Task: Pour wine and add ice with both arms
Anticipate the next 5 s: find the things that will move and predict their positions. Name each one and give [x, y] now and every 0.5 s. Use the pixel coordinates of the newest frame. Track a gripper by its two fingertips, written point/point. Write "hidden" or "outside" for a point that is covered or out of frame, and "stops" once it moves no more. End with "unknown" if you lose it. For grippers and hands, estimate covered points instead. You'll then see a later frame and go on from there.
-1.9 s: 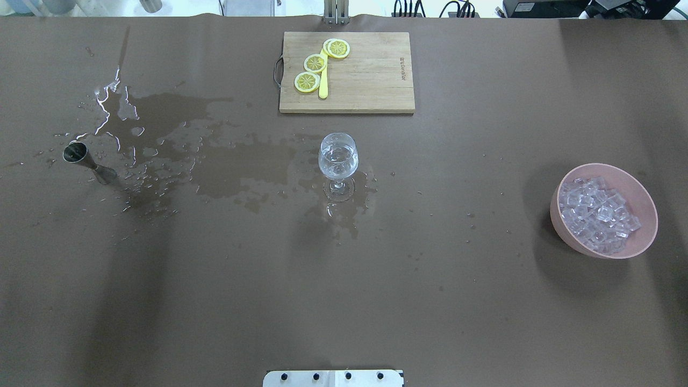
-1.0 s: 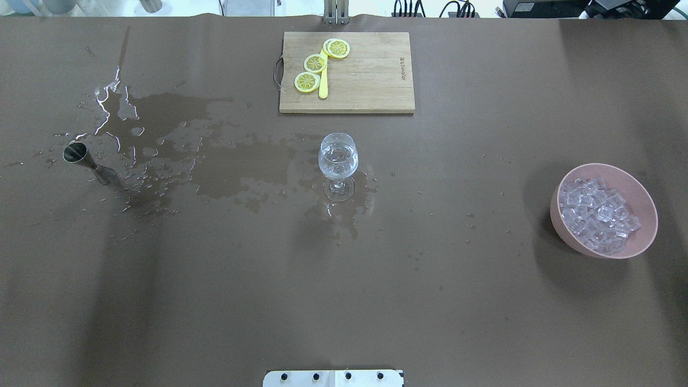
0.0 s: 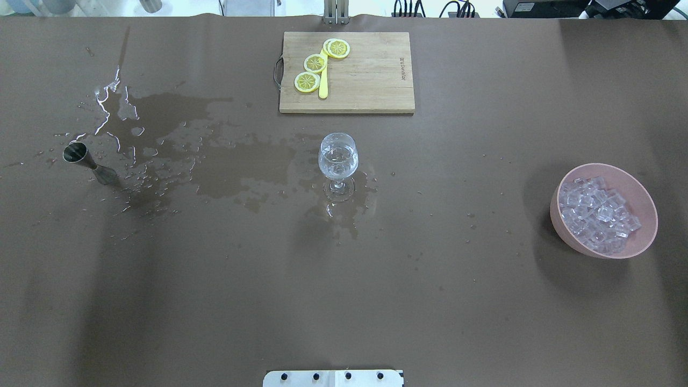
robot's left gripper: outside outside outside outside/[6, 149] [19, 152]/[52, 159] [44, 161]/[77, 169] [58, 170]/[93, 178] [65, 170]/[102, 175] [86, 168]/[122, 172] [78, 164]/[115, 168] [77, 160]/[114, 163]

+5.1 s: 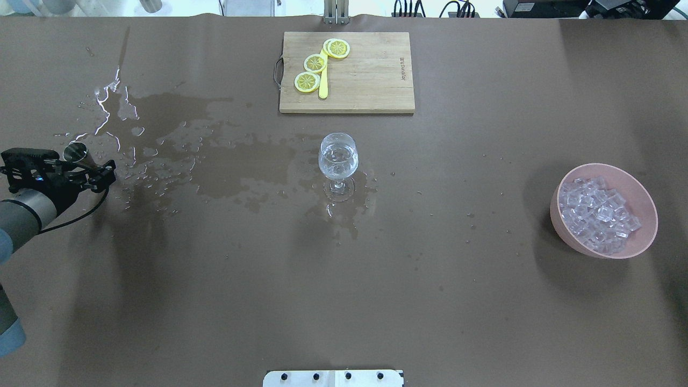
steel jigger: [90, 163] [90, 163] [92, 158] [115, 148] [127, 142] [134, 132] [152, 118] [184, 111] [230, 116] [270, 126] [290, 141]
robot's left gripper: [78, 160]/[115, 163] [88, 158]/[114, 160] [102, 156]/[111, 156] [126, 147]/[135, 147] [138, 140]/[146, 142] [142, 130]/[150, 133] [162, 117]/[170, 119] [185, 106]/[193, 108] [226, 105]/[235, 108] [269, 118]/[279, 123] [288, 132]/[297, 139]

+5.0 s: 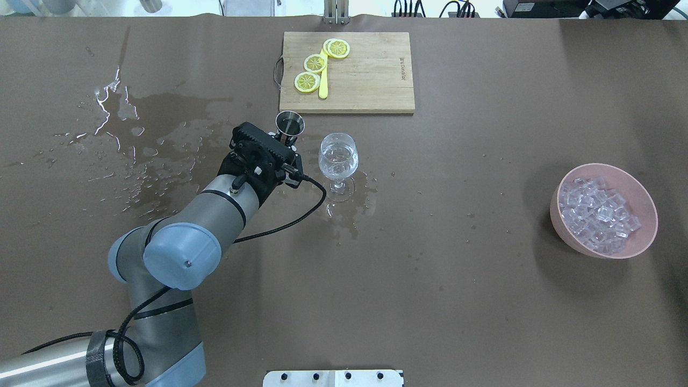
steel jigger: [290, 141] [303, 137] [304, 135] [306, 133] [308, 128] [308, 122] [306, 117] [304, 118] [301, 114] [293, 106] [265, 93]
robot's left gripper: [288, 132]/[297, 139] [299, 125]/[307, 133] [297, 121]/[303, 130] [301, 122]/[306, 131] [304, 117]/[308, 127] [303, 113]/[306, 123] [306, 103]/[307, 113] [306, 103]/[305, 113] [302, 99]/[300, 110] [296, 89]/[297, 99] [252, 77]/[262, 85]

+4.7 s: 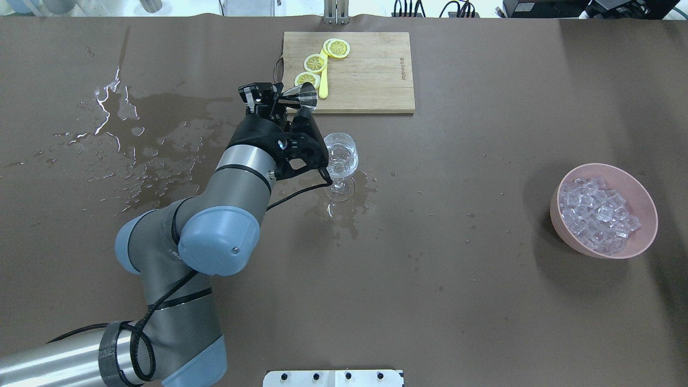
steel jigger: [287, 100] [248, 88] [205, 82] [144, 86] [91, 91] [62, 96] [59, 99] [60, 103] [60, 107] [60, 111] [60, 113]
robot's left gripper: [279, 85]/[284, 95] [241, 75]/[251, 81] [200, 75]/[211, 77] [146, 89]/[155, 90] [91, 85]/[100, 85] [63, 97]/[72, 98] [58, 96]/[67, 96] [61, 101]/[72, 101] [45, 103]/[82, 103] [36, 117]/[75, 117] outside/[35, 112]
robot's right gripper: outside outside [650, 154]/[685, 151] [628, 167]/[664, 163] [628, 173]/[664, 168] [628, 175]/[664, 170] [627, 175]/[663, 170] [627, 175]/[663, 170] [625, 175]/[661, 171] [628, 177]/[664, 173] [631, 179]/[669, 175]

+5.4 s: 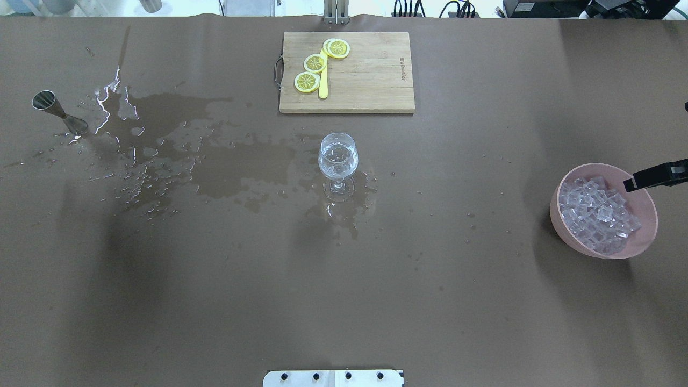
clear ice cube: [598, 219] [598, 219] [598, 219] [598, 219] [598, 219] [593, 213] [558, 172] [443, 159] [379, 151] [343, 143] [339, 150]
robot's right gripper: [625, 187]/[664, 182] [606, 211]/[644, 203] [598, 217]/[634, 208] [588, 218]/[620, 209] [590, 216]/[607, 211] [592, 211]/[605, 207] [544, 170]/[558, 167] [432, 157]/[449, 157] [351, 152]/[369, 154] [329, 142]/[347, 144] [327, 137]/[345, 139]

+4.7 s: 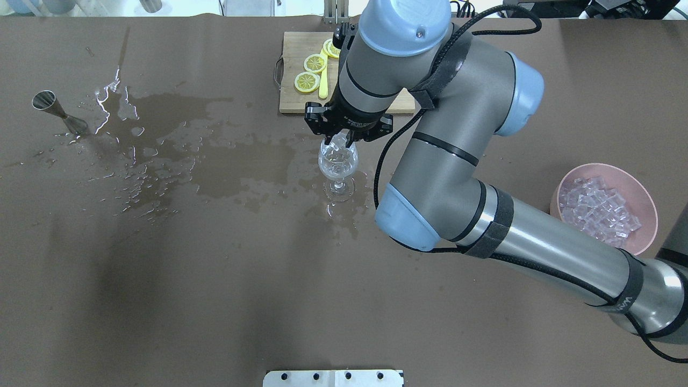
clear ice cube: [339, 140] [339, 158] stops
robot's right gripper: [328, 139]/[345, 142] [322, 135]/[351, 139] [404, 123]/[449, 127] [590, 120]/[631, 112] outside outside outside outside outside outside outside

